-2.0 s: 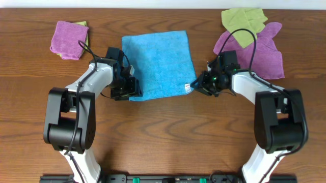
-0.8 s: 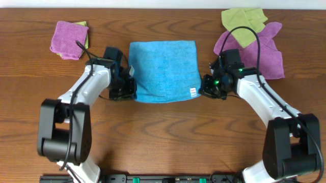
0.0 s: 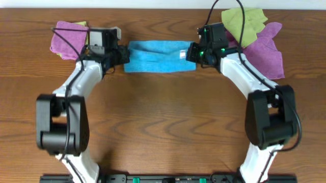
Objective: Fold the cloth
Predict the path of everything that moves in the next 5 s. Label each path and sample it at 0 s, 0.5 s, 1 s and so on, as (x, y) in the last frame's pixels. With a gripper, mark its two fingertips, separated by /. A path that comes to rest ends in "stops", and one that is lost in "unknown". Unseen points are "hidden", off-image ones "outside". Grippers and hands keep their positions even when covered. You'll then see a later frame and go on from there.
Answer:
blue cloth: (160, 56) (161, 51) (162, 48) (160, 52) (160, 52) (160, 52) (160, 52) (160, 52) (160, 52) (160, 52) (160, 62)
robot's left gripper: (128, 52)/(129, 52) (133, 35)/(133, 35) (135, 36)/(135, 36) (132, 49)/(133, 49) (129, 52)/(129, 52) (120, 53)/(133, 52) (124, 36)/(124, 36) (136, 39)/(136, 39) (135, 45)/(136, 45) (133, 49)/(134, 49) (133, 64)/(133, 64)
robot's right gripper: (188, 53)/(188, 53) (192, 39)/(192, 39) (198, 37)/(198, 37) (195, 48)/(195, 48) (193, 56)/(193, 56) (185, 52)/(202, 58) (196, 40)/(196, 40) (191, 48)/(191, 48) (192, 53)/(192, 53) (192, 54)/(192, 54) (193, 65)/(193, 65)

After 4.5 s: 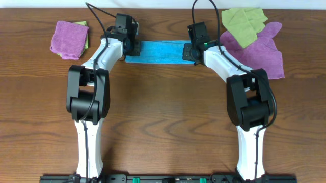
blue cloth: (160, 52) (160, 62) (159, 71) (159, 74) stops
robot's left gripper: (133, 49)/(134, 49) (133, 64)/(133, 64) (131, 72)/(132, 72) (131, 72)/(131, 72) (129, 69)/(129, 69) (129, 66)/(129, 66) (131, 84)/(132, 84) (131, 78)/(132, 79) (131, 77)/(132, 77) stops
robot's right gripper: (192, 54)/(192, 54) (193, 65)/(193, 65) (191, 77)/(191, 77) (192, 80)/(192, 80) (200, 64)/(200, 64) (252, 91)/(252, 91) (219, 91)/(219, 91) (189, 80)/(202, 80) (189, 78)/(201, 80) (191, 79)/(205, 81) (189, 79)/(203, 82)

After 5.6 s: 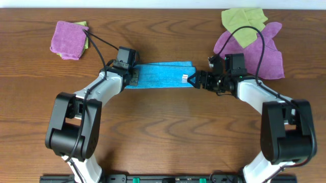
blue cloth: (159, 75) (159, 75) (159, 75) (159, 75) (156, 74) (152, 73) (151, 76) (154, 77) (153, 77) (151, 78) (150, 78)
robot's left gripper: (128, 75)/(128, 75) (128, 76)/(128, 76) (128, 76)/(128, 76) (128, 76)/(128, 76) (128, 77)/(128, 77) (128, 78)/(129, 78) (135, 79)/(135, 79) (137, 80)/(138, 80) (116, 61)/(117, 61) (97, 64)/(98, 64) (98, 65)/(99, 65)
robot's right gripper: (189, 80)/(203, 83) (192, 76)/(206, 81) (186, 74)/(195, 78) (180, 75)/(188, 79) (185, 73)/(185, 73) (172, 64)/(172, 64) (163, 69)/(163, 69) (165, 72)/(165, 72) (161, 72)/(161, 72) (154, 74)/(154, 74) (149, 77)/(149, 77)

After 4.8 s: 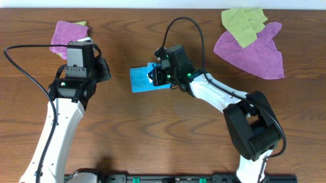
robot's left gripper: (98, 65)/(98, 65) (98, 65)/(99, 65) (98, 65)/(99, 65) (98, 65)/(99, 65) (91, 65)/(91, 65) stops
robot's right gripper: (149, 76)/(149, 76) (148, 78)/(148, 78) (145, 79)/(145, 79) (126, 82)/(134, 80) (157, 72)/(167, 72) (166, 66)/(175, 66) (165, 69)/(172, 70) (167, 69)/(167, 69) (153, 67)/(153, 67) (136, 73)/(136, 73) (134, 65)/(134, 65)

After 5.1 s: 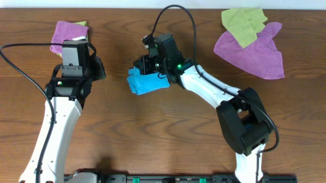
blue cloth: (148, 79) (149, 78) (149, 78) (149, 78) (149, 78) (149, 78) (150, 77) (152, 71) (130, 57) (74, 35) (59, 27)
robot's left gripper: (91, 64)/(92, 64) (95, 66)/(96, 66) (104, 81)/(127, 82) (108, 80)/(130, 80) (109, 80)/(130, 80) (117, 87)/(135, 84) (129, 87)/(142, 80) (141, 79)/(141, 78) (138, 39)/(138, 39) (40, 28)/(40, 27) (50, 26)/(50, 25)
robot's right gripper: (134, 64)/(134, 64) (124, 62)/(140, 60) (202, 68)/(231, 67) (251, 141)/(286, 137) (247, 112)/(282, 111) (250, 114)/(285, 112) stops

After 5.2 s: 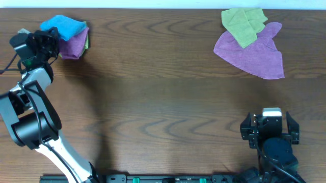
blue cloth: (63, 27) (69, 35) stops
robot's left gripper: (55, 29)/(55, 29) (64, 46)/(64, 37) (59, 54)/(60, 38) (70, 44)/(86, 38) (71, 47)/(88, 41) (68, 67)/(104, 75) (75, 101)/(106, 105) (74, 109)/(101, 107) stops

